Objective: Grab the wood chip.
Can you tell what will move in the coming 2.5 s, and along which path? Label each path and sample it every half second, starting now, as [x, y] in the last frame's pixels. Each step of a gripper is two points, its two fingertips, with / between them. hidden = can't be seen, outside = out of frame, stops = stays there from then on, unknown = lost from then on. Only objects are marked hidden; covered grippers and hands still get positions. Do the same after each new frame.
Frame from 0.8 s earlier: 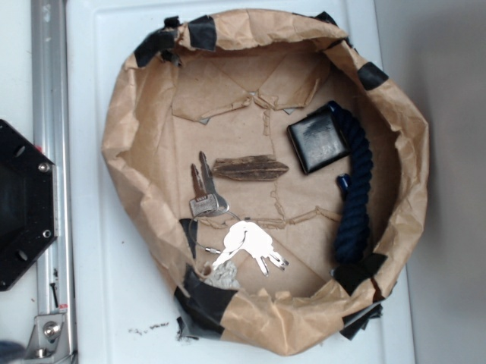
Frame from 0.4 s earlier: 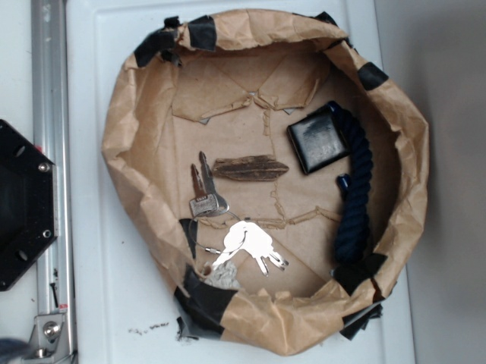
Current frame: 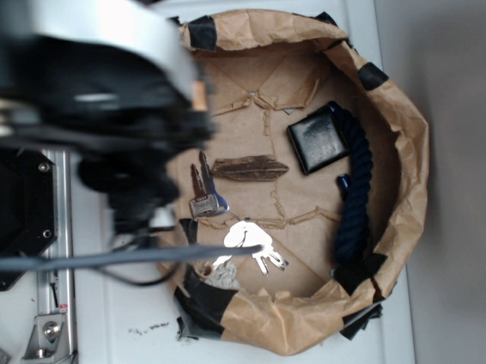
black robot gripper: [144, 155]/[144, 87] [198, 170]/[201, 106] [241, 165]/[246, 121] [264, 148]/[268, 124] [267, 112]/[271, 89] [267, 80]/[272, 55]

